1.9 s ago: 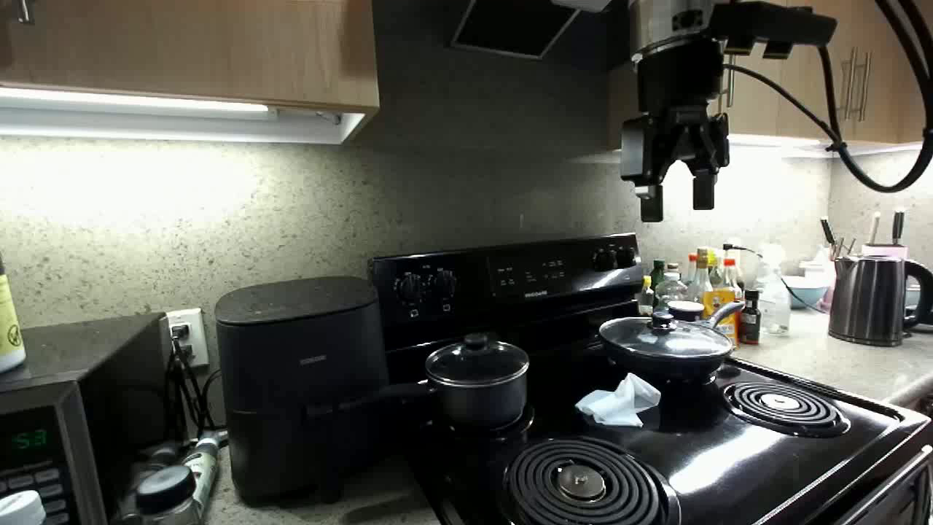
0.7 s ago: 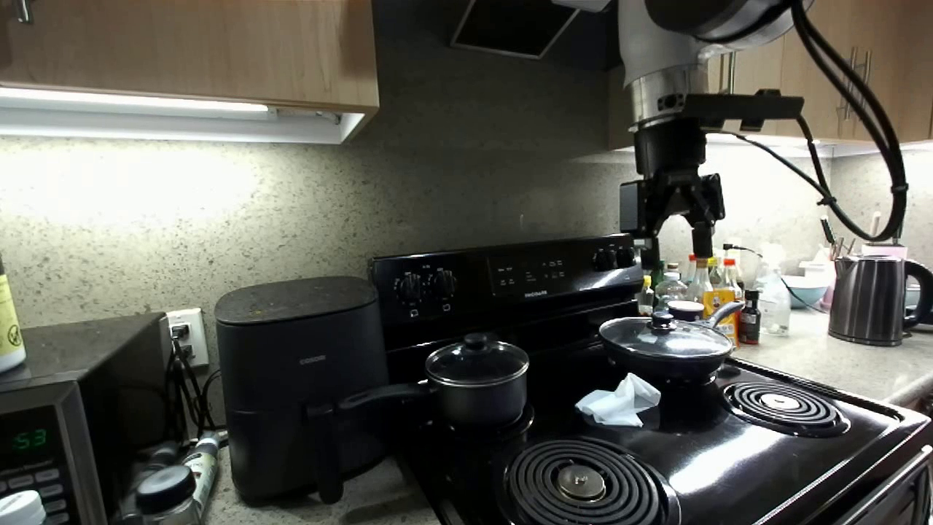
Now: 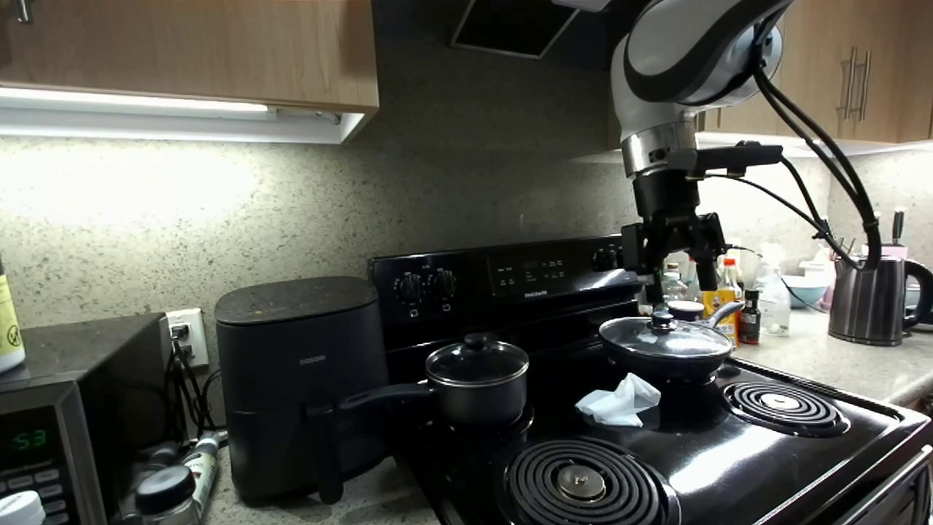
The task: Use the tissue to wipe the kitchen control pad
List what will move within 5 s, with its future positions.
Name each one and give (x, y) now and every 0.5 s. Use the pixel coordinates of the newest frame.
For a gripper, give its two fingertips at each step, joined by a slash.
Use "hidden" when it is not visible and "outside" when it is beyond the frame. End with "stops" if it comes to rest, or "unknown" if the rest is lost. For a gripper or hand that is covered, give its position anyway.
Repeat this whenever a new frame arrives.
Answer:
gripper: (708, 291)/(658, 302) (709, 301)/(658, 312) (728, 354)/(677, 366) (724, 363)/(674, 376) (695, 367)/(648, 377) (659, 378)/(617, 388) (657, 383)/(616, 394) (641, 397)/(613, 408) (626, 401)/(618, 405) (634, 402)/(624, 407) (630, 391)/(602, 403)

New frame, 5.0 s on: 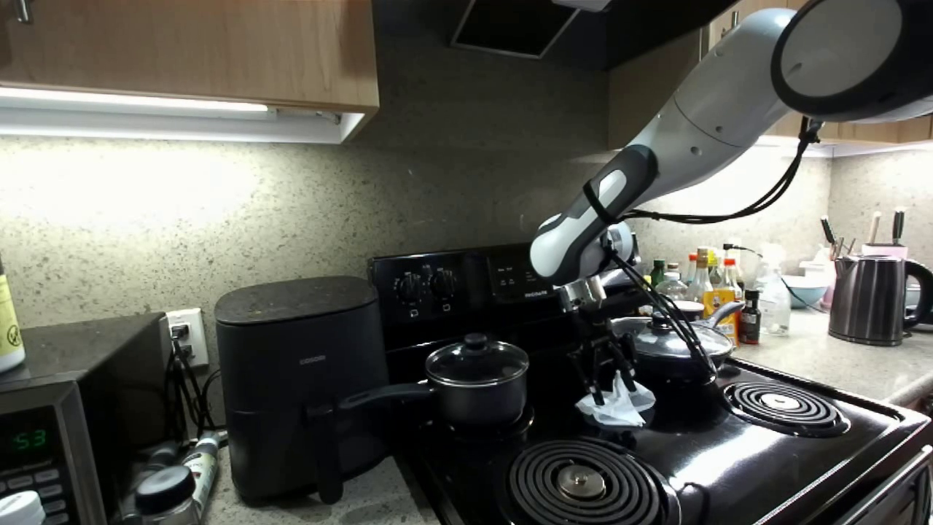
white tissue: (617, 403) (615, 404) (595, 394) (576, 379) (562, 355) (531, 323) (492, 302) (489, 307) (488, 295) (483, 272) (480, 255)
gripper: (630, 391)/(602, 403) (628, 399)/(604, 411) (610, 400)/(604, 403) (562, 350)/(558, 350) (556, 327)/(553, 328) (525, 297)/(522, 297) (481, 265)/(478, 266) (484, 278)/(481, 278) (473, 276)/(470, 276) (470, 258)/(467, 258) (478, 212)/(475, 211)

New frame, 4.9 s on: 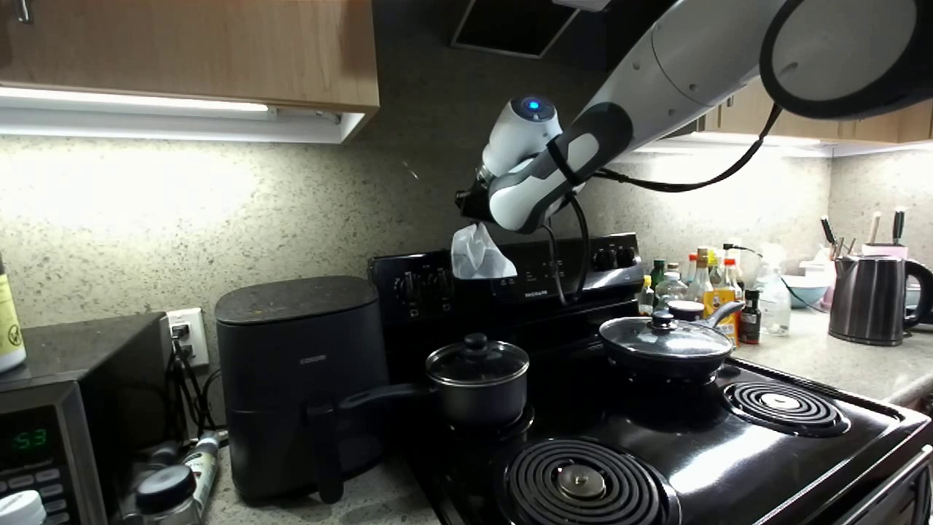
white tissue: (480, 255) (482, 254) (485, 252) (496, 256) (524, 266) (544, 264) (545, 252) (532, 253) (496, 276) (480, 292) (514, 300)
gripper: (474, 225)/(472, 224) (479, 207)/(476, 206) (468, 219)/(465, 219) (477, 248)/(474, 248) (512, 265)/(509, 265) (539, 253)/(536, 253) (544, 219)/(541, 219) (524, 225)/(521, 224) (474, 251)/(471, 251) (459, 261)/(456, 261) (514, 274)/(511, 274)

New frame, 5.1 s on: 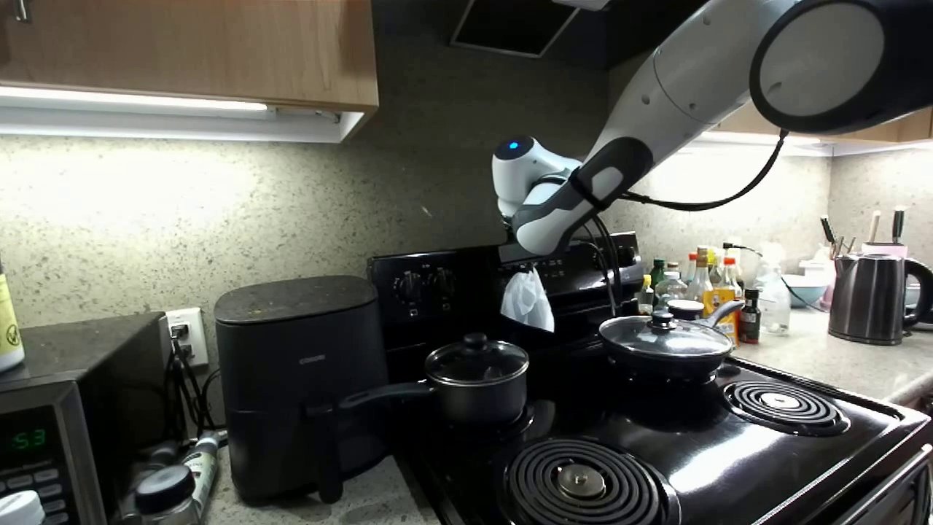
white tissue: (526, 300) (571, 289) (598, 286) (601, 278) (585, 270) (579, 256) (572, 251) (566, 247) (544, 236) (485, 232) (456, 236)
gripper: (530, 270)/(528, 271) (577, 259)/(574, 259) (603, 254)/(600, 254) (603, 247)/(600, 247) (576, 242)/(574, 242) (586, 219)/(583, 218) (591, 205)/(589, 204) (555, 220)/(553, 219) (513, 224)/(511, 223) (464, 232)/(461, 232) (437, 226)/(434, 226)

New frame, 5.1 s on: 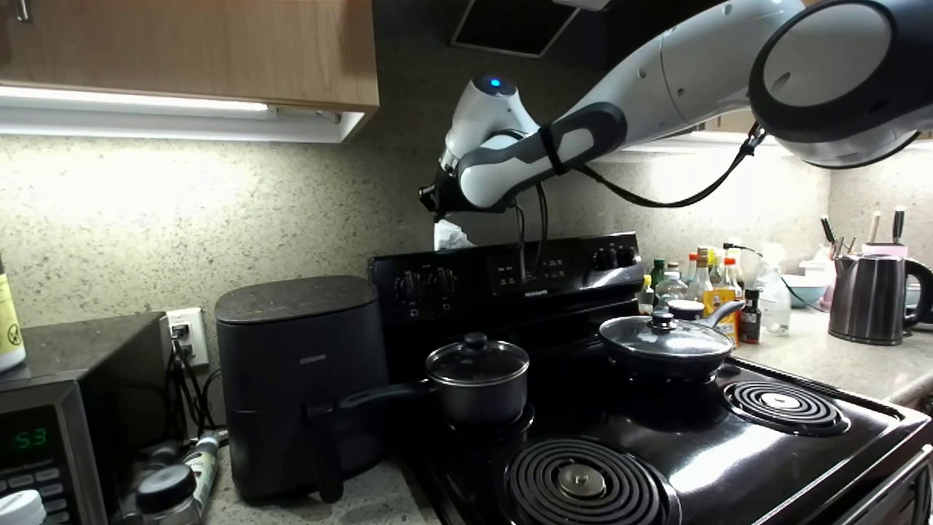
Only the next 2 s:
white tissue: (452, 236) (467, 240) (480, 265) hidden hidden
gripper: (440, 220)/(437, 220) (478, 205)/(475, 205) (517, 223)/(514, 223) (521, 225)/(518, 225) (529, 227)/(515, 228)

